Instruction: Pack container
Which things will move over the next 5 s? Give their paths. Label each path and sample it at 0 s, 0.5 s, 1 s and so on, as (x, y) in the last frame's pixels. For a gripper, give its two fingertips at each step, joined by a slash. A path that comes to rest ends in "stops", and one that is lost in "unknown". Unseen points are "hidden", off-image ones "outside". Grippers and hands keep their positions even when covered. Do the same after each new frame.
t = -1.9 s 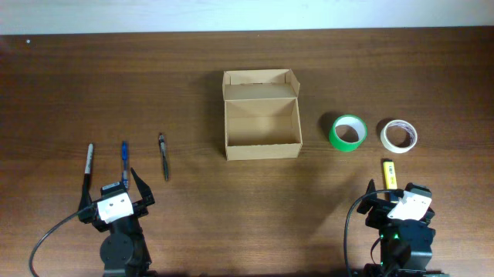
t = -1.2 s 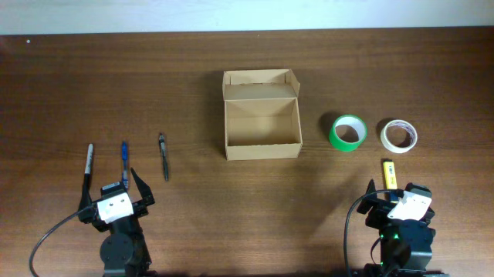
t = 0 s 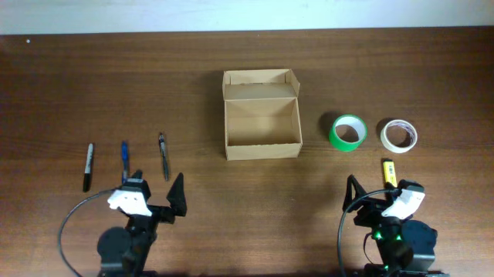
green tape roll: (348, 133) (348, 133) (348, 133) (348, 133) (348, 135) (349, 136) (314, 90) (257, 94) (255, 113) (249, 125) (246, 127)
robot's left gripper: (141, 172)/(180, 175) (93, 101)/(139, 97) (106, 104)/(142, 96) (111, 109)/(146, 101) stops
robot's right gripper: (352, 178)/(385, 184) (380, 126)/(424, 134) (359, 105)/(399, 115) (352, 115)/(384, 124) (350, 130)/(379, 137) (361, 144)/(362, 145) (353, 94)/(353, 94) (270, 84)/(270, 84) (264, 106)/(264, 105) (257, 118)/(257, 118) (255, 125)/(259, 121)

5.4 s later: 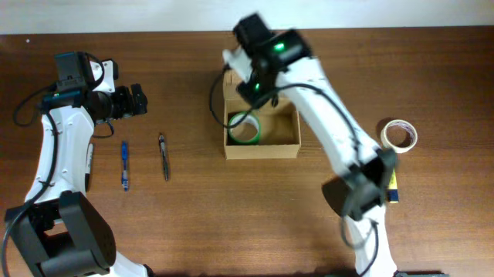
white tape roll: (398, 136) (398, 136) (398, 136) (385, 107) (372, 78) (323, 64) (280, 98) (245, 125) (244, 123) stops
robot's right gripper: (250, 105)/(258, 97) (395, 47)/(426, 46) (405, 129)/(424, 139) (399, 147)/(406, 150) (403, 142)/(403, 142) (314, 63)/(314, 62) (256, 112)/(256, 112) (251, 109)/(251, 108) (252, 110)/(255, 106) (257, 98)/(268, 85) (412, 91)/(449, 89)

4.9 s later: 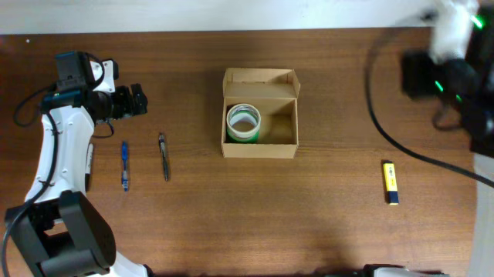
yellow highlighter with blue cap: (391, 182) (391, 182) (391, 182) (391, 182) (390, 182) (375, 103) (281, 110) (260, 128) (260, 131) (256, 136) (251, 141)
robot's right gripper: (400, 62)/(439, 56) (390, 139)/(419, 141) (380, 166)/(403, 167) (377, 176)/(397, 177) (385, 178)/(391, 179) (379, 111)/(382, 111) (264, 108)/(265, 104) (253, 134)/(253, 132) (252, 130)/(252, 128) (256, 146)/(256, 144) (246, 133)/(253, 109)

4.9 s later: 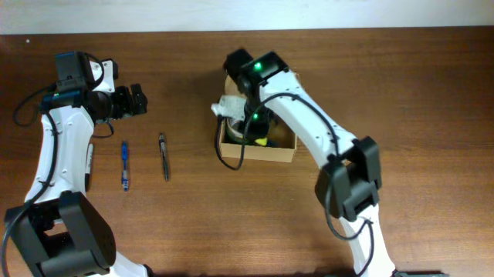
grey marker with black cap: (88, 167) (88, 167) (88, 167) (88, 167) (88, 167) (88, 167) (90, 161) (94, 147) hidden hidden hidden
robot's left gripper: (111, 109)/(146, 101) (111, 109)/(146, 101) (111, 109)/(146, 101) (107, 130)/(142, 124) (59, 144)/(88, 142) (74, 162)/(102, 157) (89, 168)/(100, 166) (97, 143)/(97, 143) (179, 54)/(179, 55) (255, 116)/(255, 116) (253, 130)/(253, 131)
robot's right gripper: (252, 141)/(254, 131) (275, 92)/(288, 70) (411, 47)/(449, 44) (448, 53)/outside stops

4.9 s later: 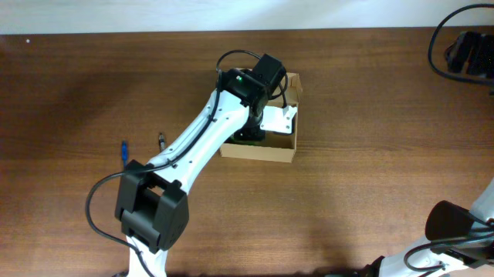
blue pen: (125, 166) (125, 166) (125, 166) (125, 166) (123, 167) (119, 167) (119, 167) (119, 167) (120, 162) (122, 157) (124, 151)
robot's left gripper: (253, 129)/(253, 130) (256, 137)/(256, 138) (253, 125)/(256, 142) (121, 94)/(143, 100) (128, 165)/(145, 162) (126, 169)/(143, 166) (119, 157)/(137, 156) (103, 161)/(118, 161) (109, 167)/(123, 167) (115, 173)/(126, 173) (127, 163)/(128, 163)

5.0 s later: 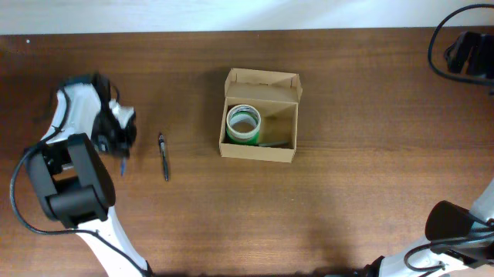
blue pen: (124, 151) (166, 45) (243, 107) (251, 128) (255, 136) hidden (265, 148) stops
robot's left gripper: (127, 163)/(128, 163) (181, 42)/(181, 42) (239, 117)/(239, 117) (252, 132)/(252, 132) (250, 139)/(250, 139) (251, 134)/(251, 149) (234, 86)/(243, 107) (121, 131)/(145, 133) (147, 152)/(167, 148) (159, 155)/(171, 153) (162, 163)/(170, 161)

